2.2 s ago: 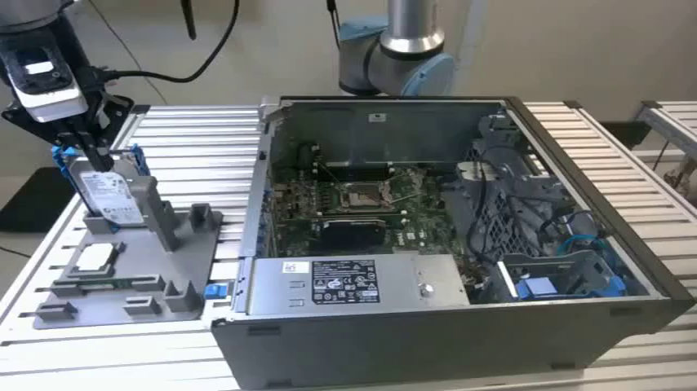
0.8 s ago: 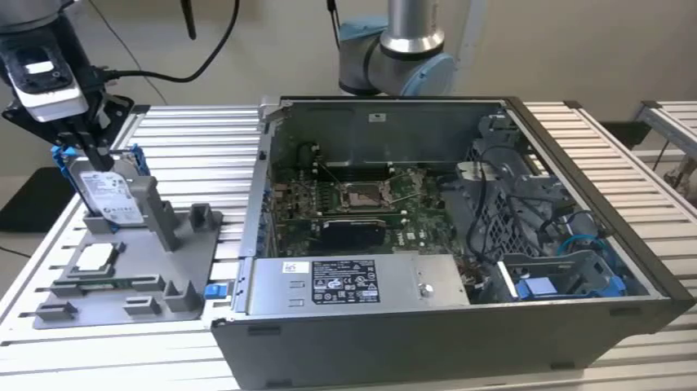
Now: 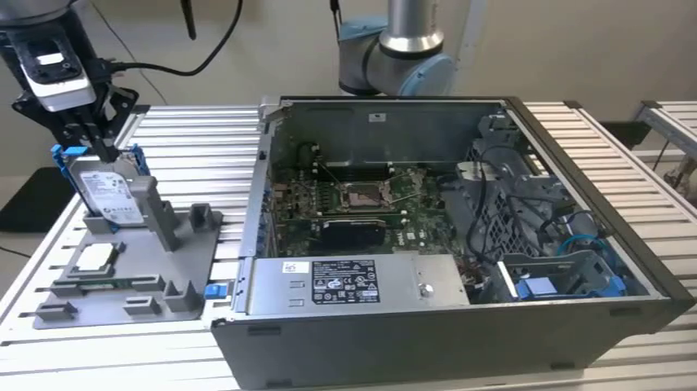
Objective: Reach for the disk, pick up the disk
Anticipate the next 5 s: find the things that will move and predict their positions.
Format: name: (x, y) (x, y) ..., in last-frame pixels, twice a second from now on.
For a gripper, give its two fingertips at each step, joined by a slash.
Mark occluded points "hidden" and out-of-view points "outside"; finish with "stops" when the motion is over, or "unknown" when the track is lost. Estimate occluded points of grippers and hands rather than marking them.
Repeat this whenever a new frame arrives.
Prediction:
gripper: (122, 169)/(122, 169) (124, 162)/(124, 162) (125, 157)/(125, 157) (124, 154)/(124, 154) (119, 151)/(119, 151) (107, 147)/(107, 147) (98, 145)/(98, 145) (90, 145)/(90, 145) (83, 147)/(83, 147) (77, 151)/(77, 151) (75, 151)/(75, 151)

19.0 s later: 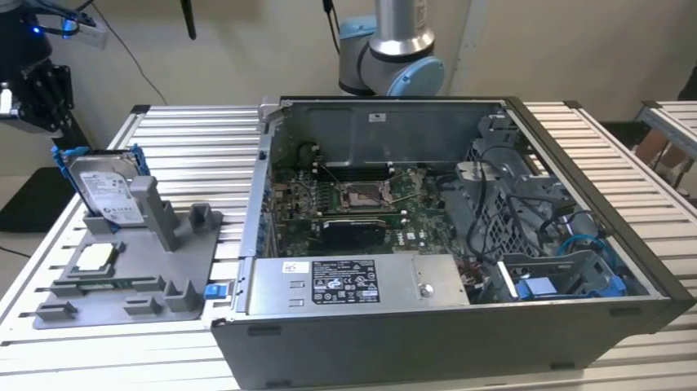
gripper: (75, 156)/(75, 156) (76, 155)/(76, 155) (77, 153)/(77, 153) (78, 153)/(78, 153) (78, 152)/(78, 152) (78, 152)/(78, 152) (78, 152)/(78, 152) (82, 126)/(65, 167) stops

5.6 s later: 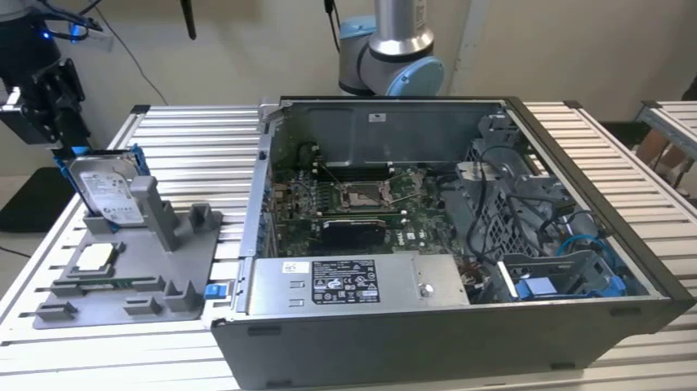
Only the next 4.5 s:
gripper: (85, 130)/(69, 171) (87, 134)/(72, 175) (90, 138)/(75, 179) (92, 143)/(78, 184) (95, 147)/(82, 188) (97, 151)/(85, 192) (100, 155)/(87, 197) (102, 158)/(90, 200) (103, 162)/(91, 204) (105, 163)/(92, 206)

